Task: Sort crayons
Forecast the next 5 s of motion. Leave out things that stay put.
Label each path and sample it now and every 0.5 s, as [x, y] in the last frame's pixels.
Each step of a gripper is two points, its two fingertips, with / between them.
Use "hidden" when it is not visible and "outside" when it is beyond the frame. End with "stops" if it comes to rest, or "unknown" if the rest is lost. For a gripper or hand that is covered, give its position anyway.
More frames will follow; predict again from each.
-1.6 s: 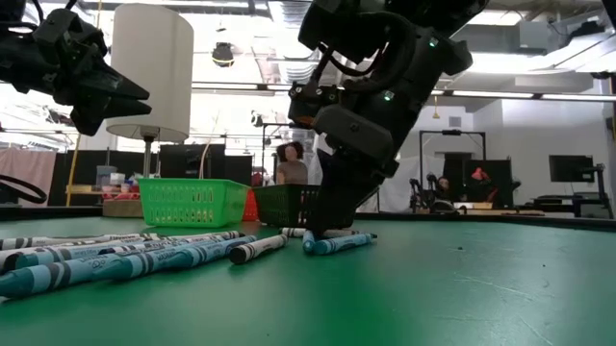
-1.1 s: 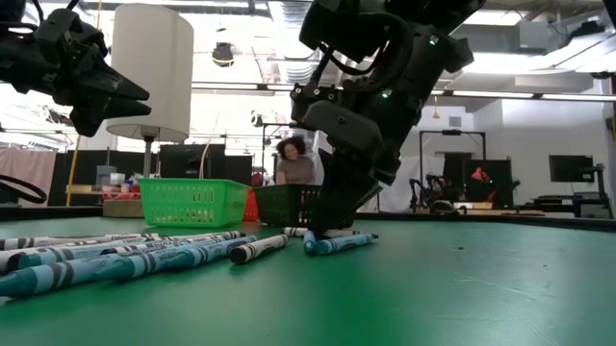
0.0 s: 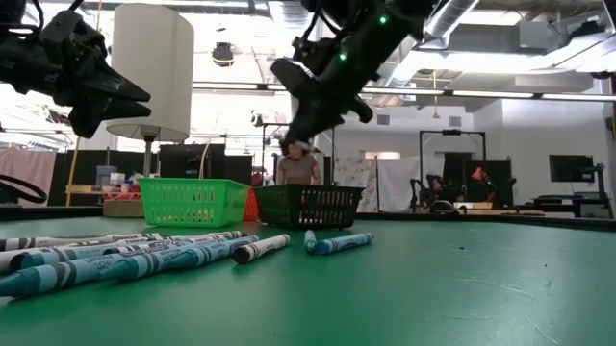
teal crayon: [344, 243] [344, 243] [344, 243] [344, 243] [344, 243] [344, 243] [344, 243] [344, 243] [344, 243] [357, 244] [366, 210]
teal crayon: [309, 241] [309, 241] [309, 241] [309, 241] [309, 241] [309, 241] [309, 241] [309, 241] [309, 241] [294, 240] [289, 240]
robot's left gripper: [151, 110]/[151, 98] [151, 111]/[151, 99] [151, 111]/[151, 99] [151, 111]/[151, 99] [150, 111]/[151, 99] [149, 114]/[150, 102] [147, 120]/[149, 109] [147, 123]/[149, 111] stops
robot's right gripper: [290, 141]/[290, 141] [289, 181]/[289, 181] [295, 202]/[296, 202] [296, 210]/[299, 210] [282, 190]/[289, 191] [268, 134]/[273, 135] [340, 161]/[334, 161] [343, 199]/[335, 197] [344, 201]/[334, 198] [360, 265]/[347, 259] [359, 264]/[358, 264]

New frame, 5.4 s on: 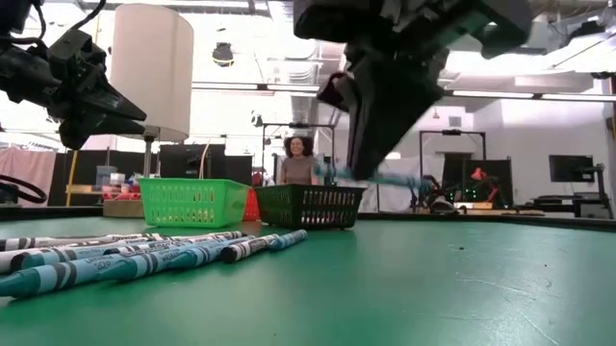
teal crayon: [372, 177] [337, 142] [310, 138] [295, 134] [300, 133] [306, 142] [313, 152] [317, 159] hidden hidden hidden
robot's right gripper: [352, 180]/[352, 180] [317, 129]/[317, 129] [297, 135]/[297, 135] [280, 128]/[280, 128] [291, 128]/[291, 128] [308, 149]/[308, 149] [313, 159]/[314, 159] [305, 165]/[306, 165] [309, 176]/[309, 176] [313, 179]/[315, 180] [312, 179]/[316, 180]

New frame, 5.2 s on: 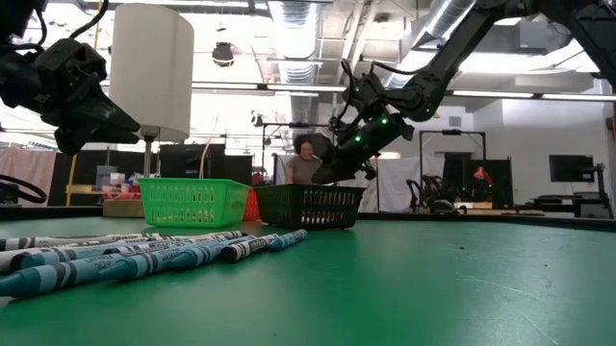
robot's right gripper: [313, 180]/[318, 182] [310, 177]/[319, 181] [284, 93]/[289, 102] [242, 55]/[245, 70] [230, 136]/[237, 148] [211, 88]/[217, 105] [220, 88]/[225, 105] [227, 95]/[230, 107] [294, 173]/[283, 167] [295, 177]/[275, 167] [290, 180]/[271, 170]

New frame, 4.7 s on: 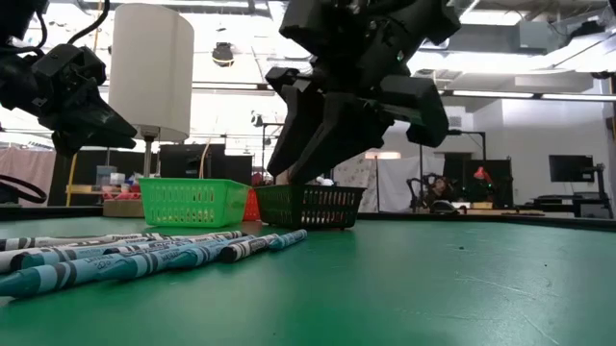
teal crayon: [288, 239] [288, 239] [280, 239] [273, 239] [271, 239] [271, 239] [271, 239] [271, 239] [276, 239] [293, 237] [289, 228]
robot's right gripper: [290, 177]/[272, 167] [288, 215]/[267, 203] [302, 240]/[279, 228] [274, 195]/[259, 187] [237, 164]/[252, 172] [262, 208]/[279, 209] [263, 206]/[281, 208] [262, 200]/[281, 202] [262, 198]/[282, 202] [256, 246]/[278, 244] [284, 257]/[285, 257]

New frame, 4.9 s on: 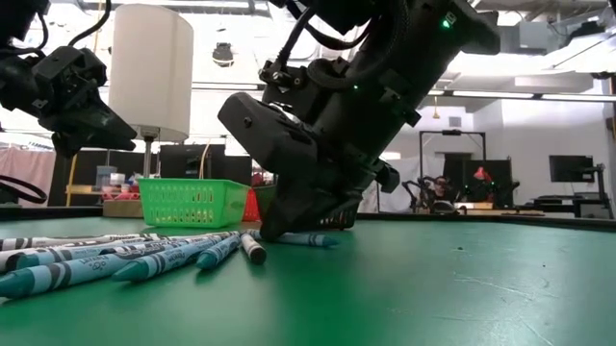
teal crayon: [292, 237] [280, 191] [288, 151] [296, 140] [304, 167] hidden hidden hidden hidden hidden hidden
robot's right gripper: [282, 257]/[287, 257] [263, 192]/[263, 192] [252, 104]/[252, 104] [294, 149]/[294, 149] [301, 171]/[302, 171] [312, 186]/[312, 186] [324, 192]/[324, 192] [316, 191]/[316, 191] [315, 197]/[315, 197] [315, 202]/[314, 201] [305, 183]/[304, 181]

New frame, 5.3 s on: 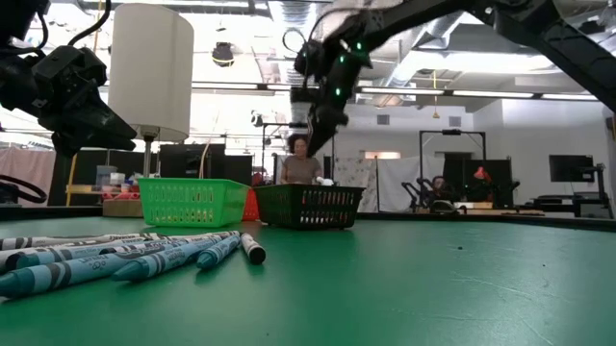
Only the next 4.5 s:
robot's right gripper: [307, 159]/[306, 158] [240, 97]/[237, 103] [80, 21]/[83, 27] [82, 109]/[88, 112] [91, 116]/[95, 120] [66, 161]/[69, 165] [88, 197]/[87, 197] [92, 208]/[91, 207] [79, 205]/[80, 202] [66, 199]/[68, 196]

